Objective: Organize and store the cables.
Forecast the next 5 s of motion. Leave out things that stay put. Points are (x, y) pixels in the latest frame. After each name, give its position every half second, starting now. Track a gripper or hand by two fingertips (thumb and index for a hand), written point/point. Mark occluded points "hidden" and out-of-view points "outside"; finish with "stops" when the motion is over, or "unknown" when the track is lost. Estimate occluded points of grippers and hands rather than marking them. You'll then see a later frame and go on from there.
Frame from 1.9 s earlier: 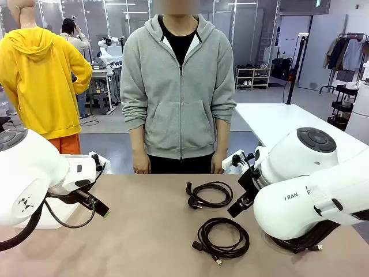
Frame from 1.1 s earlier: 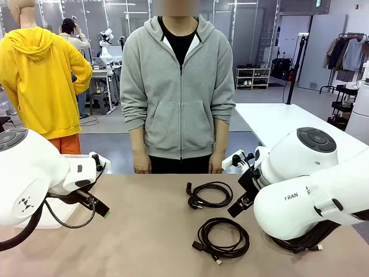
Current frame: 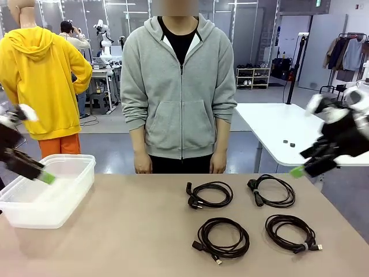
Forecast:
coiled black power cable: (210, 195) (210, 195) (210, 195) (210, 195) (212, 193) (212, 178) (212, 145) (210, 122) (222, 115) (238, 109) (252, 107)
hand on the left: (151, 171)/(148, 177) (152, 171)/(148, 177) (153, 171)/(150, 177) (180, 175)/(173, 184) (196, 186)/(189, 195) (207, 179)/(202, 186) (216, 141)/(213, 147) (224, 119)/(222, 127) (216, 116)/(214, 127) (234, 110)/(230, 117) (255, 107)/(253, 113)
hand on the right: (211, 170)/(214, 174) (210, 170)/(213, 173) (208, 166)/(211, 170) (221, 166)/(223, 170) (235, 166)/(236, 171) (239, 156)/(239, 163) (228, 130)/(227, 140) (217, 110)/(221, 120) (225, 109)/(226, 114) (234, 105)/(237, 114) (251, 102)/(254, 109)
robot's left gripper: (52, 181)/(43, 170) outside outside outside stops
robot's right gripper: (302, 157)/(293, 174) outside outside outside outside outside outside (342, 141)/(331, 149) (299, 151)/(280, 155) (290, 161)/(269, 164) (291, 158)/(270, 160)

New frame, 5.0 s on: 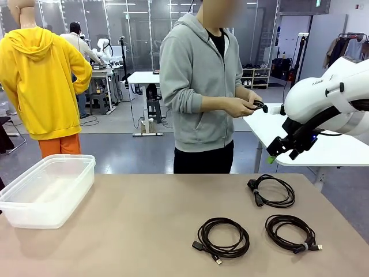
coiled black power cable: (252, 107) (254, 104) (249, 107) (244, 110) (245, 109) (247, 113) (250, 115) hidden hidden hidden hidden
coiled black power cable with grey strap: (272, 191) (272, 191) (272, 191) (272, 191) (272, 191) (272, 191) (271, 190) (268, 184) (263, 168) (236, 160) (198, 164)
hand on the left: (255, 107)/(253, 113) (261, 103)/(259, 107) (252, 108)/(248, 114) (247, 112)/(243, 119) (253, 109)/(248, 114) (259, 109)/(255, 115) (265, 107)/(262, 115) (268, 108)/(266, 115) outside outside (290, 143)/(287, 148)
hand on the right: (251, 102)/(254, 109) (264, 99)/(259, 106) (254, 101)/(248, 107) (251, 103)/(244, 108) (251, 102)/(247, 108) (257, 103)/(254, 109) (264, 102)/(260, 109) (266, 101)/(264, 108) outside outside outside
robot's right gripper: (291, 158)/(270, 160) (286, 169)/(264, 170) (280, 177)/(258, 178) (271, 191)/(249, 191) (268, 193)/(247, 191) (258, 194)/(253, 194) (258, 194)/(255, 194) (258, 190)/(257, 190) (263, 160)/(260, 160) (236, 156)/(234, 157) (199, 161)/(196, 162)

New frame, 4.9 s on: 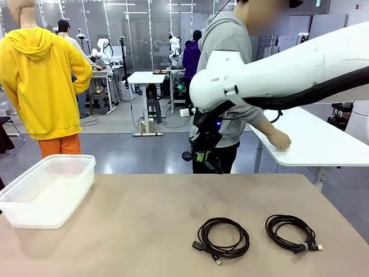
coiled black power cable: hidden hidden hidden hidden hidden (219, 116) (224, 117) (230, 117) (232, 112) (232, 106) (224, 109)
coiled black power cable with grey strap: (204, 160) (178, 181) (171, 192) stops
hand on the left: (290, 143)/(287, 148) outside (236, 99)/(235, 105) (223, 99)/(222, 105) (210, 105)/(209, 111) (214, 106)/(212, 111) (221, 107)/(220, 112) (227, 107)/(225, 112) (228, 102)/(227, 107) (227, 100)/(225, 105) (223, 101)/(222, 108)
hand on the right: outside outside (239, 96)/(241, 104) (224, 98)/(227, 104) outside (214, 102)/(221, 106) (218, 102)/(225, 107) (222, 102)/(230, 106) (226, 98)/(233, 101) (226, 93)/(234, 95) (223, 92)/(228, 96)
robot's left gripper: outside outside outside outside outside outside outside outside outside (83, 159)/(62, 151) (138, 177)/(118, 164)
robot's right gripper: (204, 158)/(202, 159) (175, 177)/(172, 178) (163, 192)/(159, 193) (171, 187)/(152, 187) (183, 172)/(163, 172) (234, 158)/(216, 159) (289, 152)/(280, 154) (344, 168)/(350, 180) (351, 170)/(359, 187) stops

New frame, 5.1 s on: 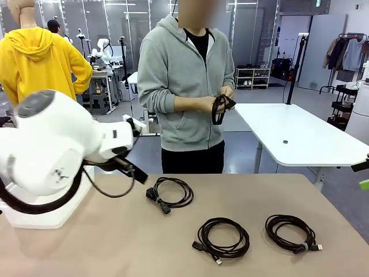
coiled black power cable: (223, 110) (224, 109) (228, 105) (234, 107) (238, 105) (237, 108) (237, 111) (234, 110) (230, 106) stops
coiled black power cable with grey strap: (171, 194) (171, 194) (171, 194) (171, 194) (171, 194) (171, 194) (171, 194) (171, 194) (170, 191) (168, 182) (161, 173)
hand on the left: (223, 101)/(221, 108) (224, 99)/(223, 106) (226, 92)/(225, 101) (229, 93)/(228, 101) (236, 91)/(234, 99) (237, 92)/(235, 99) (238, 93)/(237, 99) (239, 93)/(238, 99) stops
hand on the right: (223, 92)/(227, 97) (223, 93)/(232, 96) (226, 89)/(232, 91) (231, 88)/(236, 92) (237, 85)/(240, 88) (238, 89)/(242, 93) (240, 93)/(244, 98) (240, 94)/(244, 100) (239, 90)/(242, 97) stops
robot's left gripper: (145, 179)/(125, 166) (153, 179)/(134, 167) (153, 180)/(134, 167) (162, 180)/(140, 173) (168, 179)/(145, 176) (168, 190)/(145, 195) (169, 195)/(147, 202) (160, 200)/(154, 202) (160, 199)/(155, 201) (159, 175)/(154, 176) (156, 154)/(151, 155)

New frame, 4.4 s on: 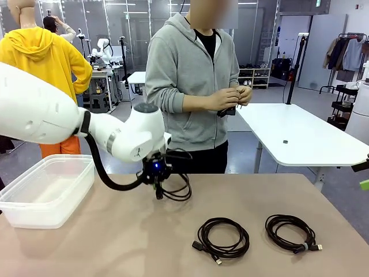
coiled black power cable: (229, 106) (230, 105) (231, 104) (231, 103) (231, 104) (232, 105) (234, 107) (237, 108) (242, 109) (248, 109) (253, 112)
coiled black power cable with grey strap: (170, 184) (162, 175) (154, 166) (146, 157) (99, 140) (66, 148) (54, 166) (53, 182) (53, 189) stops
hand on the left: (239, 92)/(239, 98) (240, 92)/(240, 99) (242, 93)/(241, 99) (244, 93)/(243, 100) (243, 98)/(244, 103) (244, 95)/(244, 101) (246, 94)/(245, 101) (246, 100)/(246, 106) (251, 102)/(252, 108) (259, 104)/(260, 110) (263, 109)/(261, 115)
hand on the right: (239, 89)/(240, 96) (239, 89)/(241, 96) (239, 88)/(242, 96) (240, 88)/(243, 95) (240, 91)/(243, 97) (244, 93)/(245, 99) (246, 95)/(247, 102) (247, 98)/(248, 105) (252, 100)/(253, 108) (260, 101)/(261, 110) (263, 105)/(263, 113)
robot's left gripper: (159, 183)/(156, 184) (156, 154)/(150, 154) (156, 159)/(151, 160) (135, 153)/(130, 153) (84, 136)/(80, 137) (51, 145)/(46, 146) (39, 171)/(34, 172) (47, 177)/(31, 178) (51, 174)/(30, 174) (53, 171)/(30, 171) (54, 172)/(30, 172)

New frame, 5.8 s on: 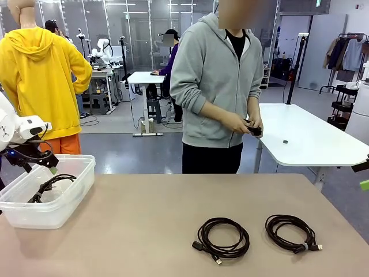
coiled black power cable: (251, 128) (248, 142) (249, 165) (259, 191) stops
hand on the left: (249, 125)/(250, 132) (237, 136)/(239, 146) (218, 150)/(219, 162) (176, 167)/(175, 173) (152, 171)/(148, 178) (151, 172)/(147, 179) (149, 172)/(145, 179) (185, 174)/(180, 180) (171, 173)/(167, 179) (186, 170)/(182, 175) (190, 169)/(186, 173)
hand on the right: (251, 123)/(255, 132) (251, 136)/(251, 141) (254, 159)/(247, 159) (259, 180)/(250, 183) (256, 166)/(248, 170) (243, 168)/(241, 171) (229, 169)/(234, 173) (232, 164)/(235, 169) (236, 167)/(238, 172) (247, 163)/(250, 170) (247, 163)/(250, 169)
robot's left gripper: (53, 172)/(31, 170) (8, 172)/outside outside outside stops
robot's right gripper: (352, 170)/(360, 186) (352, 170)/(360, 186) (352, 170)/(360, 186) (352, 170)/(360, 186) (352, 170)/(360, 186) (333, 164)/(346, 183) (283, 170)/(295, 185) (273, 183)/(278, 199) (266, 196)/(267, 214) (267, 199)/(269, 216) (266, 207)/(266, 211)

